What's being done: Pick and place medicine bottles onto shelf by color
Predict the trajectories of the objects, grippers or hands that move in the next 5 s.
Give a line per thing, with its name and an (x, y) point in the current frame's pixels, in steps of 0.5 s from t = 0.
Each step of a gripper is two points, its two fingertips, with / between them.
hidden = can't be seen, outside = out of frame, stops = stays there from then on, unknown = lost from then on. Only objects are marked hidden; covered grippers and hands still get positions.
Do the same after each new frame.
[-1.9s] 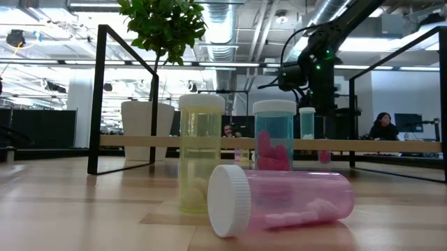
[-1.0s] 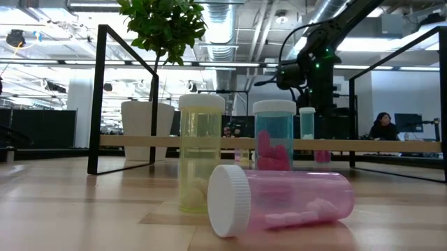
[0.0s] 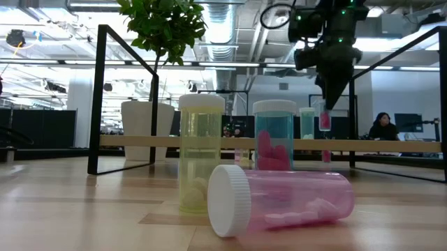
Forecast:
blue bottle with red pills: (325, 116) (329, 112) (330, 124) stops
robot's left gripper: outside outside outside outside outside outside outside outside (173, 2)/outside (175, 6)/outside (175, 6)/outside
robot's right gripper: (328, 108)/(326, 110) (336, 104)/(329, 107) (337, 122)/(329, 124) (343, 124)/(334, 126) (352, 113)/(339, 118) (337, 79)/(326, 87) (305, 84)/(307, 88) (297, 99)/(307, 101) (317, 120)/(328, 120) (319, 134)/(330, 135) (315, 139)/(326, 139)

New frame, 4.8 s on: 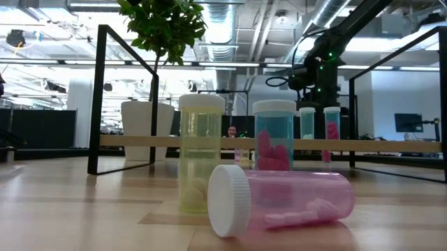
blue bottle with red pills: (326, 151) (326, 151) (327, 151) (319, 135) (307, 98) (317, 66) (341, 80) (349, 111) (339, 120) (321, 121) (320, 121)
robot's left gripper: (175, 6)/outside (175, 6)/outside (175, 6)/outside (172, 9)/outside (163, 15)/(168, 4) (163, 12)/outside outside outside stops
robot's right gripper: (317, 139)/(328, 139) (322, 146)/(333, 146) (321, 146)/(328, 146) (315, 135)/(321, 136) (286, 90)/(291, 93) (318, 54)/(321, 59) (350, 79)/(346, 81) (351, 110)/(345, 111) (340, 118)/(334, 117) (318, 117)/(315, 117) (315, 108)/(311, 110)

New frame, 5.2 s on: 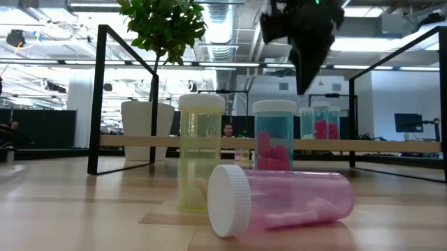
light blue pill bottle: hidden hidden hidden hidden hidden hidden hidden hidden hidden (200, 8) (205, 33)
robot's left gripper: outside outside outside outside outside outside outside outside outside (127, 4)/outside (198, 30)/(208, 19)
robot's right gripper: (305, 89)/(302, 94) (324, 29)/(318, 39) outside outside outside outside outside outside outside outside outside

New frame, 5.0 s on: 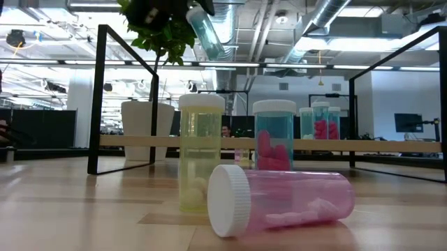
light blue pill bottle: (205, 33) (186, 76) (172, 109) (172, 110) (168, 115) (166, 118) stops
robot's left gripper: (198, 30)/(208, 19) (184, 72)/(191, 64) (173, 100)/(174, 97) (174, 101)/(172, 99) (166, 110)/(163, 109) (172, 112)/(169, 110) (172, 101)/(169, 97) (168, 49)/(167, 33) outside outside outside
robot's right gripper: outside outside/(392, 6) (380, 24)/(378, 34) (375, 26)/(375, 35) (375, 26)/(375, 35) (370, 29)/(370, 38) (370, 29)/(370, 38) (383, 28)/(380, 37) (395, 25)/(388, 34) (401, 22)/(391, 31) (395, 22)/(389, 31)

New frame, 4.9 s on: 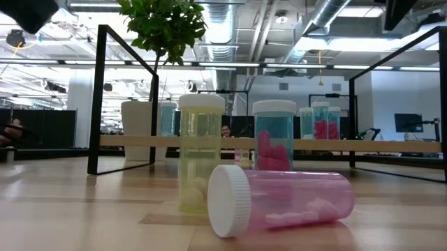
salmon pink pill bottle: hidden hidden hidden hidden hidden (111, 10) (186, 43) (188, 81) (176, 100) (173, 112) (166, 116)
robot's left gripper: outside outside outside outside outside outside (182, 51)/(186, 40) (178, 79)/(175, 74) (175, 93)/(170, 90) (170, 111)/(164, 108) (161, 122)/(154, 120)
robot's right gripper: (398, 20)/(391, 30) (378, 27)/(376, 36) (376, 28)/(373, 37) (375, 27)/(372, 36) (375, 27)/(371, 36) (376, 27)/(372, 36) (378, 28)/(372, 36) (371, 29)/(366, 37) (366, 27)/(365, 36) (362, 25)/(361, 34) (362, 24)/(361, 34)

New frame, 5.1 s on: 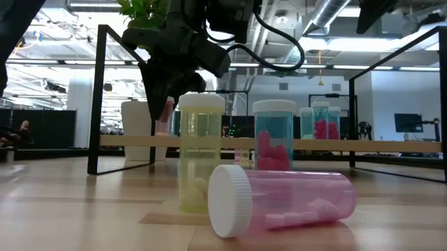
yellow pill bottle: (200, 153) (200, 153) (200, 153) (200, 153) (200, 153) (200, 153) (200, 153) (201, 153) (202, 153) (204, 152) (214, 121)
robot's left gripper: (161, 122)/(155, 121) (154, 121)/(144, 118) (176, 101)/(169, 95) (203, 63)/(202, 50) (224, 20)/outside (218, 9)/outside (223, 76)/(229, 52) (205, 83)/(210, 58) (201, 128)/(204, 111) (209, 128)/(212, 121) (213, 120)/(215, 114)
robot's right gripper: (362, 24)/(361, 34) (362, 24)/(360, 34) (362, 24)/(361, 34) (362, 24)/(360, 34) (344, 10)/(344, 23) outside/(326, 6) outside/(322, 3) stops

